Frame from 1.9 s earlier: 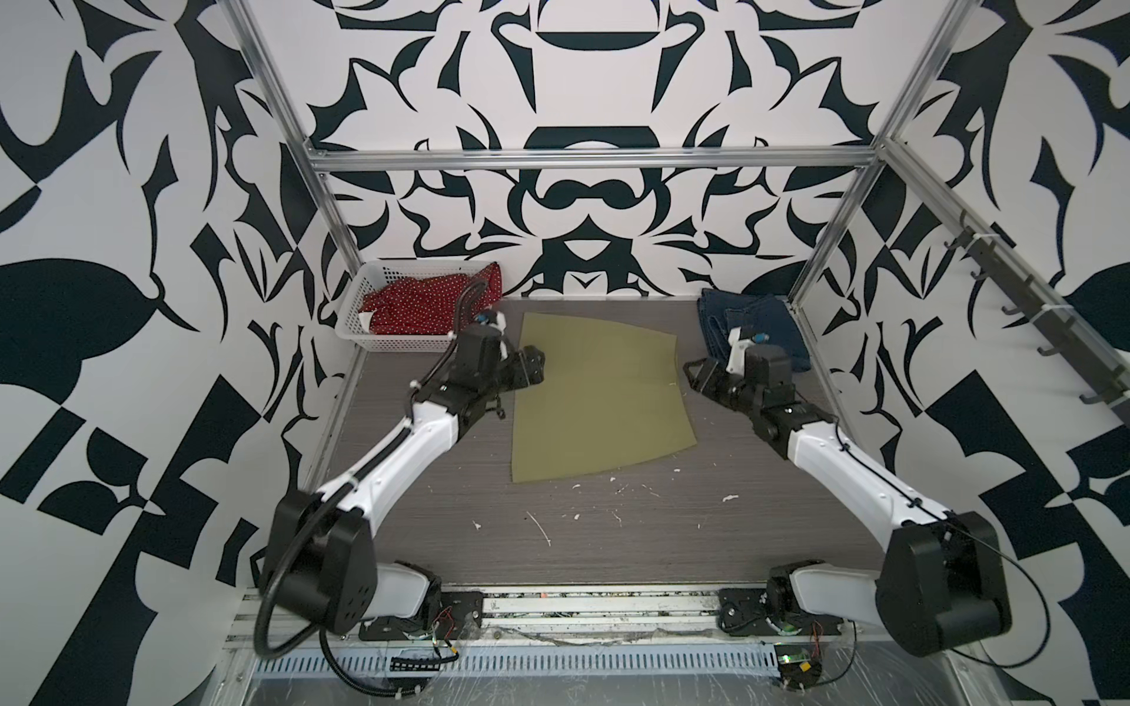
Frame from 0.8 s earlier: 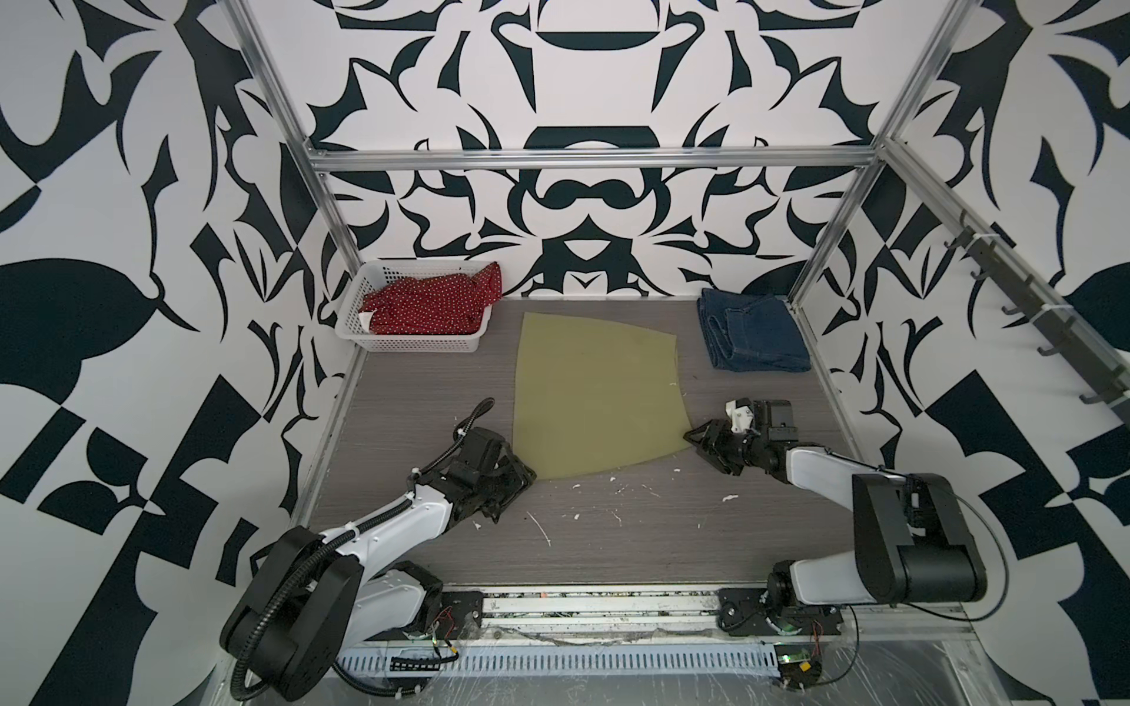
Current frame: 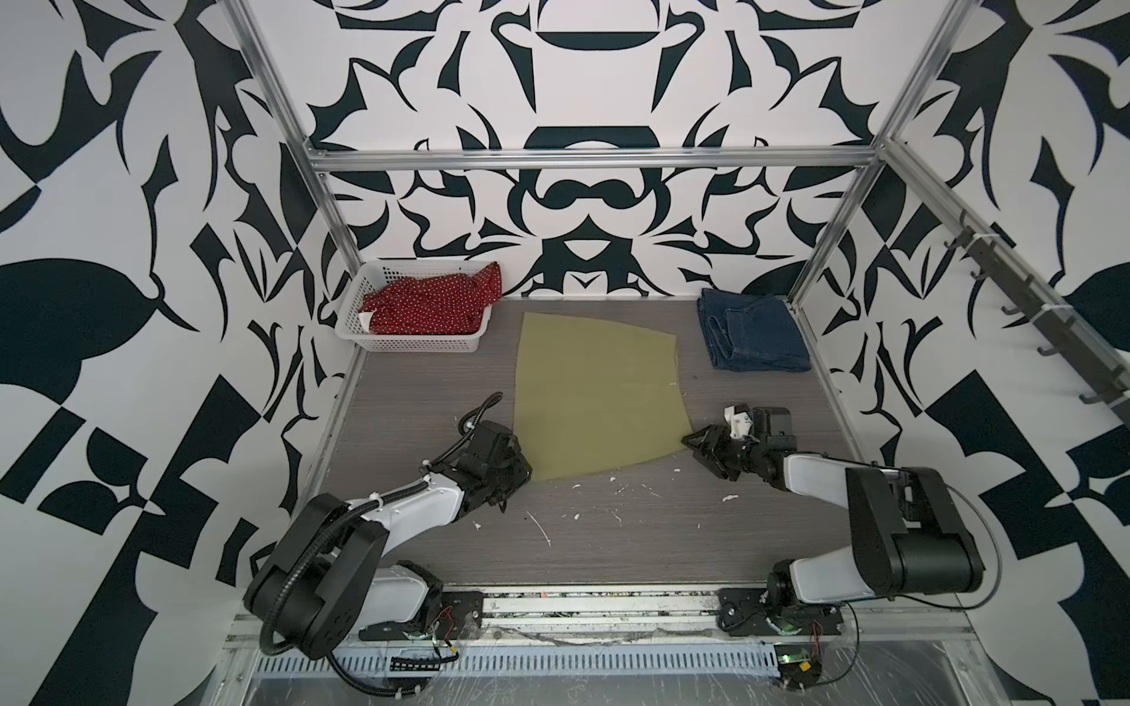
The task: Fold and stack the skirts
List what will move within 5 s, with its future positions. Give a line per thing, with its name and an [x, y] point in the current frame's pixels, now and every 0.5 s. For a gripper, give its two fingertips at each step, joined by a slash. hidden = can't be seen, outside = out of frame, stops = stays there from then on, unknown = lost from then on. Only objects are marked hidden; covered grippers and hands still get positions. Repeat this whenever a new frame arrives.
left gripper: [530, 471]/[524, 480] [526, 473]/[523, 480] [523, 477]/[519, 484] [517, 481]/[513, 488] [517, 482]/[513, 489] [514, 482]/[511, 489] [511, 483]/[508, 489] [511, 461]/[510, 467] [519, 405]/[518, 411] [527, 353]/[527, 360] [538, 325]/[538, 333]
right gripper: [682, 438]/[692, 454] [680, 438]/[690, 452] [683, 447]/[689, 452] [686, 449]/[692, 455] [674, 459]/[681, 465] [674, 461]/[680, 467] [679, 461]/[683, 466] [683, 450]/[687, 455] [688, 424]/[692, 429] [692, 400]/[696, 405] [694, 390]/[697, 395]

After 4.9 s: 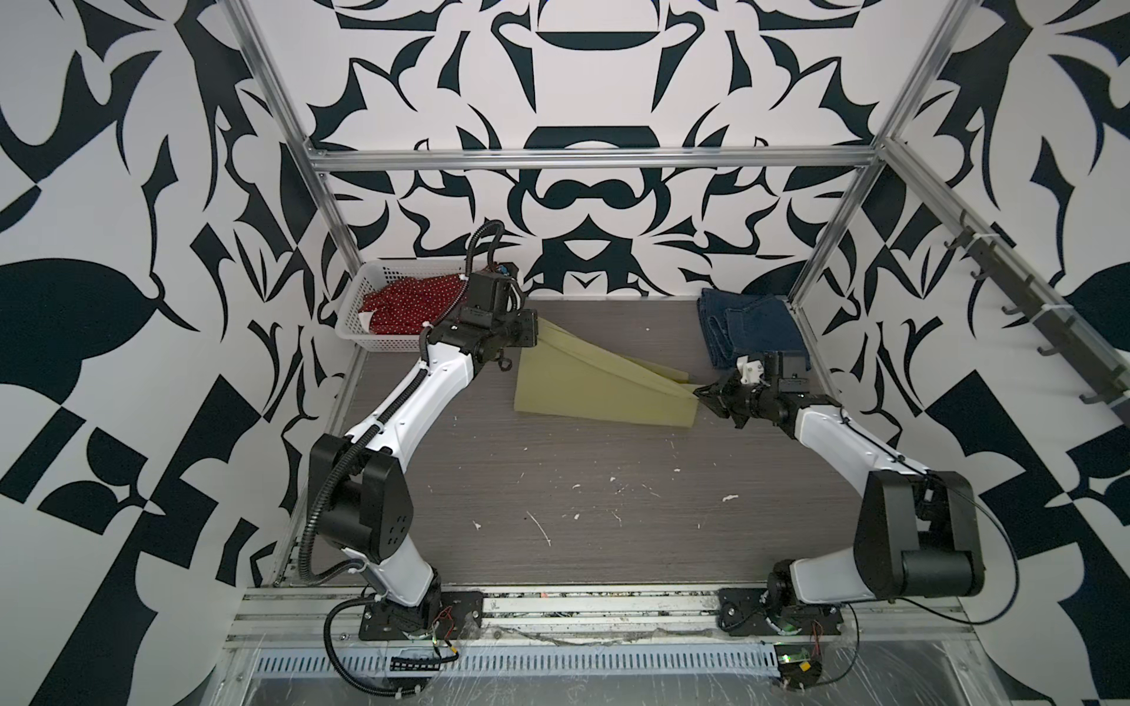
olive green skirt: [593, 383] [599, 385] [596, 378] [596, 376] [594, 376] [597, 395] [600, 413] [599, 396] [593, 388] [584, 378] [583, 375]
left gripper: [537, 325]/[537, 332] [544, 328]/[544, 335] [531, 335]/[531, 342] [521, 349]/[521, 357] [521, 345]/[521, 352] [511, 394]/[511, 401] [501, 443]/[501, 450] [513, 388]/[513, 395] [528, 345]/[528, 353] [534, 322]/[532, 329] [535, 299]/[533, 319]
right gripper: [694, 390]/[697, 395] [692, 390]/[696, 395] [693, 386]/[697, 391] [693, 391]/[696, 396] [694, 392]/[697, 398] [692, 430]/[696, 435] [690, 468]/[694, 473] [691, 429]/[695, 435] [690, 400]/[696, 408] [690, 386]/[700, 400] [695, 356]/[707, 373]

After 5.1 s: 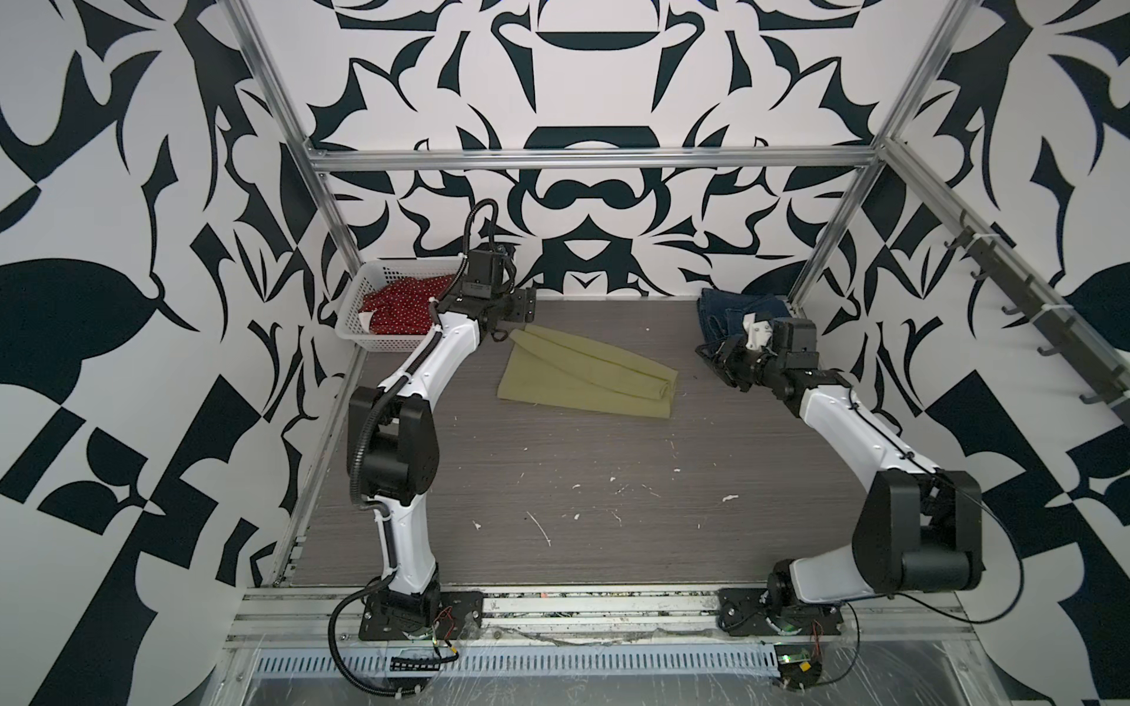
olive green skirt: [583, 374] [583, 374] [583, 374] [583, 374] [584, 373] [584, 372] [586, 376] [604, 385] [621, 391] [620, 391] [612, 390]
left gripper: [535, 295]/[533, 318] [531, 344]/[531, 365] [546, 328]/[546, 348] [552, 307]/[552, 325] [547, 322]/[547, 341] [539, 354]/[539, 374] [519, 386]/[520, 402] [508, 382]/[510, 398] [536, 363]/[537, 383] [585, 365]/[583, 385] [597, 375]/[595, 393]
right gripper: [696, 349]/[708, 367] [657, 395]/[667, 406] [657, 388]/[666, 399] [665, 365]/[671, 373] [670, 354]/[680, 365] [658, 372]/[670, 386] [650, 406]/[662, 417] [677, 416]/[686, 424] [704, 402]/[713, 413] [704, 387]/[717, 401] [690, 388]/[703, 404]

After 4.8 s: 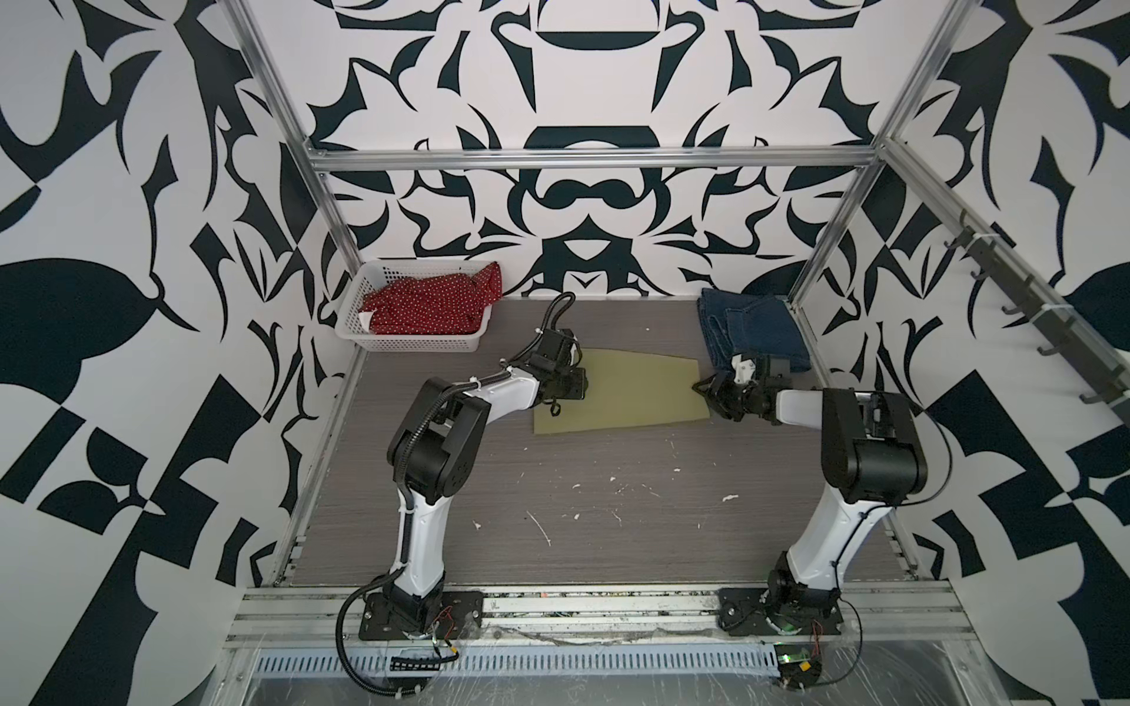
left gripper: [586, 376]/[584, 394] [613, 373]/[610, 391] [621, 383]/[618, 401] [620, 383]/[617, 401] [614, 388]/[611, 406] [614, 385]/[611, 402] [629, 392]/[625, 409] [625, 394]/[621, 412] [623, 391]/[621, 411] [633, 402]/[630, 423] [637, 415]/[634, 436]
right gripper: [692, 387]/[706, 402] [686, 390]/[699, 407] [685, 388]/[698, 405] [675, 388]/[689, 402] [671, 390]/[682, 401] [685, 397]/[690, 402] [685, 367]/[690, 374] [675, 368]/[680, 375] [674, 371]/[679, 377] [674, 369]/[679, 375] [662, 368]/[668, 374]

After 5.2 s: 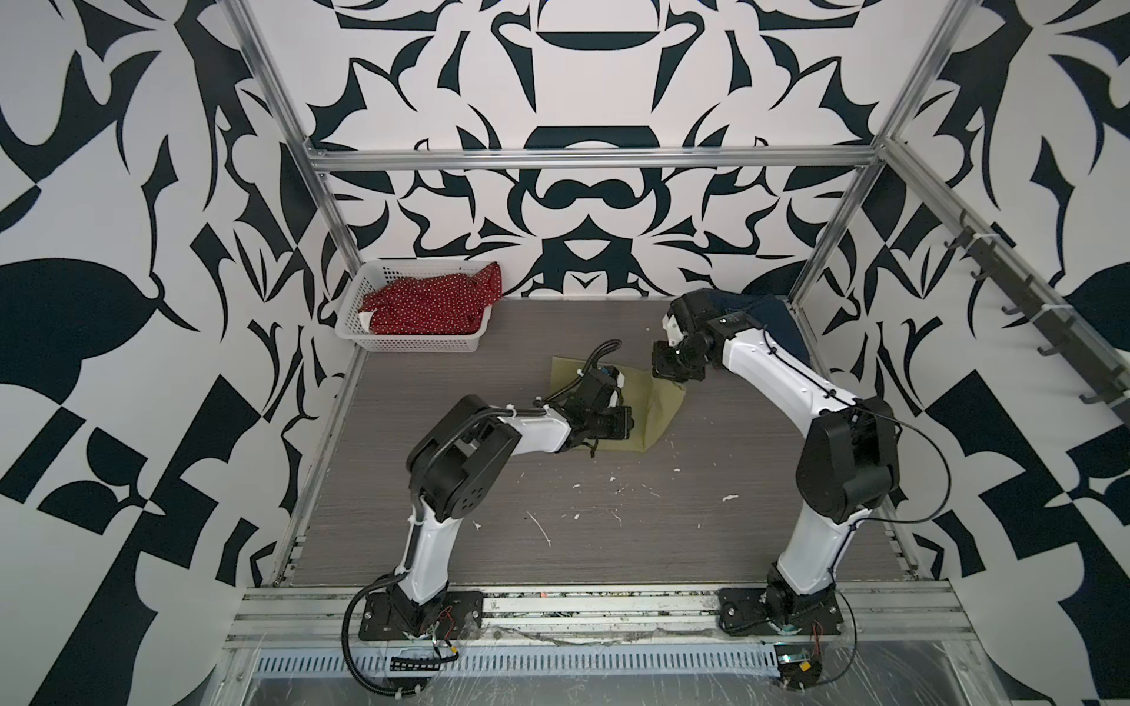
left gripper: [632, 415]/[629, 436] [561, 406]/[559, 424] [560, 411]/[557, 425] [570, 414]/[565, 427] [573, 415]/[568, 427] [577, 413]/[571, 426] [572, 409]/[566, 425] [546, 406]/[544, 425] [568, 377]/[560, 396] [575, 420]/[568, 435] [577, 387]/[569, 405]
right gripper: [653, 371]/[660, 376] [655, 371]/[662, 376] [642, 372]/[649, 377] [602, 381]/[609, 386] [586, 386]/[593, 391] [580, 382]/[587, 388] [576, 384]/[583, 389] [560, 386]/[574, 394] [592, 370]/[608, 382] [628, 433]/[640, 444] [624, 413]/[638, 424]

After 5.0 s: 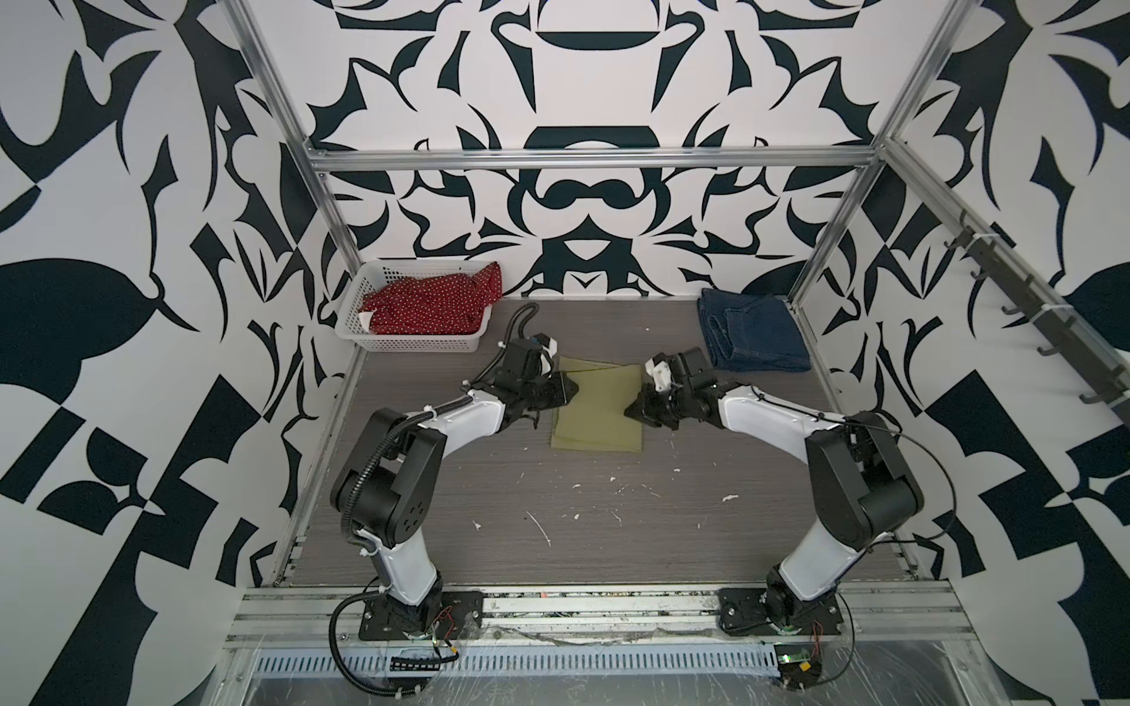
olive green skirt: [599, 406] [597, 405] [596, 403] [595, 402] [595, 400] [601, 393] [643, 368] [704, 340] [721, 318] [738, 317] [742, 323]
right gripper: [623, 411]/[637, 422] [626, 390]/[641, 401] [630, 372]/[645, 383] [629, 384]/[644, 395] [624, 401]/[639, 412] [626, 389]/[636, 397] [660, 350]/[666, 357] [717, 315]/[722, 322] [733, 295]/[738, 302] [753, 296]/[758, 303] [761, 305]/[766, 312]

